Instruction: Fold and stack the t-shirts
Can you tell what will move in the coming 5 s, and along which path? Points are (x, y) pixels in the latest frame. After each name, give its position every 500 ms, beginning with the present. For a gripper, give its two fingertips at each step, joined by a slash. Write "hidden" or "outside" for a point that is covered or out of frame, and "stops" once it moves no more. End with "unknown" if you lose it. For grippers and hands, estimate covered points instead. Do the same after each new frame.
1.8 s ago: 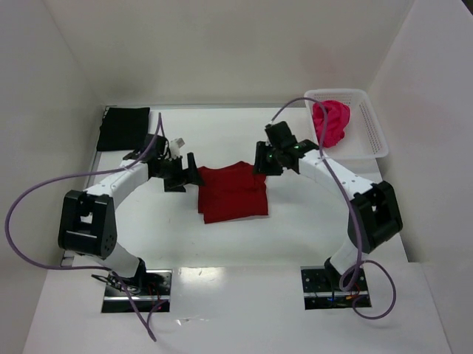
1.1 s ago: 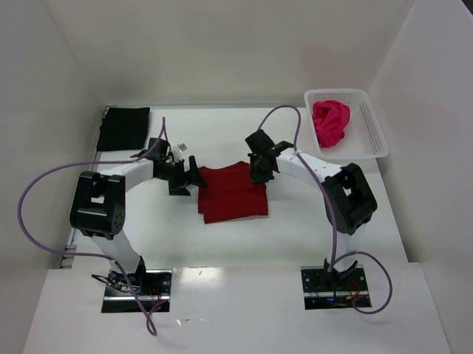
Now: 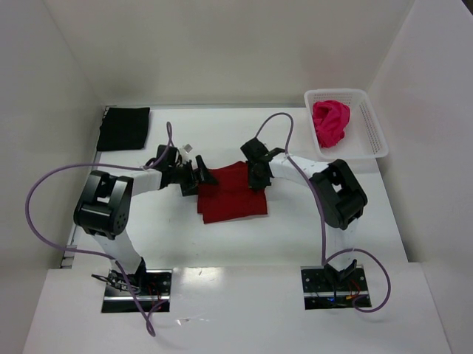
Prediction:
folded dark red t-shirt: (232, 192) (232, 193) (232, 193) (232, 193) (231, 194) (231, 194) (230, 194) (226, 193) (218, 187) (205, 175) (193, 167)
robot's left gripper: (203, 192)/(217, 183) (212, 192)/(224, 182) (220, 194)/(230, 186) (221, 195)/(229, 188) (206, 193)/(219, 184) (211, 194)/(219, 186) (213, 194)/(213, 194) (211, 190)/(211, 190) (200, 183)/(200, 183) (188, 166)/(188, 166) (176, 154)/(176, 154)
robot's right gripper: (254, 189)/(254, 189) (252, 189)/(252, 189) (250, 189)/(250, 189) (251, 189)/(251, 189) (250, 190)/(250, 190) (250, 190)/(250, 190) (250, 190)/(250, 190) (249, 190)/(250, 191) (250, 163)/(273, 170) stops

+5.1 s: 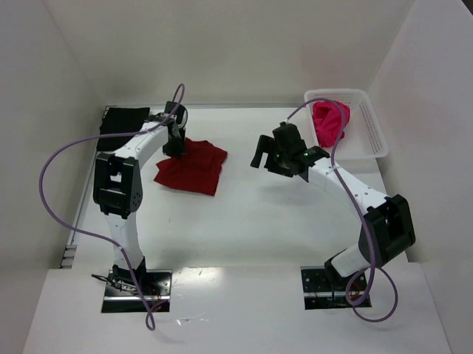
folded dark red t-shirt: (192, 167) (179, 144) (161, 137) (143, 131) (126, 125) stops
robot's left gripper: (177, 158)/(177, 158) (167, 131)/(167, 131) (154, 103)/(154, 103) (114, 110)/(114, 110) (98, 125)/(117, 120) (81, 110)/(103, 102) (126, 114)/(146, 107) (135, 116)/(146, 110) (146, 112)/(150, 108) (135, 112)/(147, 104) (133, 102)/(137, 98)
robot's right gripper: (252, 164)/(275, 170) (254, 163)/(277, 169) (257, 163)/(280, 167) (254, 161)/(277, 167) (252, 160)/(274, 167) (251, 159)/(273, 167) (254, 153)/(276, 160) (255, 151)/(277, 159) stops

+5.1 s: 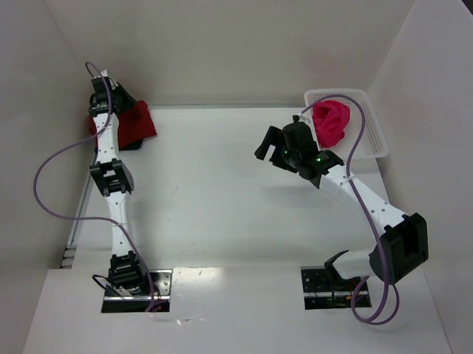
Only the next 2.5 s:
robot's left gripper: (134, 103)/(136, 101) (129, 106)/(140, 97) (145, 112)/(155, 105) (129, 97)/(146, 89) (111, 130)/(135, 122) (120, 171)/(143, 161)
robot's right gripper: (257, 152)/(279, 161) (257, 153)/(279, 162) (258, 155)/(279, 164) (260, 153)/(281, 162) (274, 132)/(298, 140) (267, 142)/(290, 148)

